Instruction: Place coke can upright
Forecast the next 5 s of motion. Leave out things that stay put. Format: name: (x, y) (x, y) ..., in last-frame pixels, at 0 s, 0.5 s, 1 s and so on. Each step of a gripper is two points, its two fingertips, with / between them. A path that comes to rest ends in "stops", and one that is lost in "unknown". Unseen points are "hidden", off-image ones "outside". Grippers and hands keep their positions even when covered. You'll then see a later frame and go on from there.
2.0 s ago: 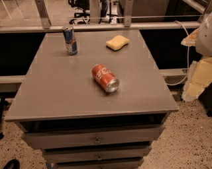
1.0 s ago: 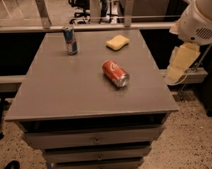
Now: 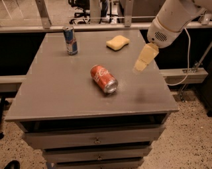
red coke can: (104, 79) (104, 79) (107, 78) (112, 75) (117, 73) (112, 75) (109, 77) (112, 74) (115, 72) (118, 69) (117, 59)
robot gripper: (136, 72)/(149, 35) (122, 76)/(138, 42) (106, 82)/(124, 48) (93, 82)/(114, 51) (83, 82)/(108, 53) (87, 78)/(114, 53) (93, 76)/(121, 54) (98, 74)/(120, 57) (103, 72)/(119, 60) (106, 68)/(118, 59) (104, 59)/(116, 50)

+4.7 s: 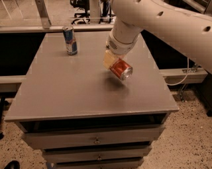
red coke can: (119, 67) (115, 55) (112, 50) (108, 48) (104, 53) (101, 52) (98, 53) (96, 55) (96, 56) (98, 60) (100, 65)
robot gripper: (106, 66)/(119, 57) (103, 55)/(114, 46) (101, 49)/(110, 39) (98, 46)/(105, 35) (96, 51)/(101, 38) (93, 52)/(97, 38) (91, 53)/(96, 39) (91, 56)/(96, 40) (92, 59)/(98, 42) (95, 64)/(99, 44) (96, 69)/(100, 49)

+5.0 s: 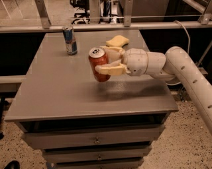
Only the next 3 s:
red coke can: (100, 65) (101, 68) (102, 73) (107, 76) stops
robot gripper: (96, 69)/(100, 49) (97, 72)/(101, 53) (98, 77)/(101, 57) (104, 86)/(101, 56) (115, 86)/(110, 50) (129, 83)/(123, 42) (142, 79)/(136, 34)

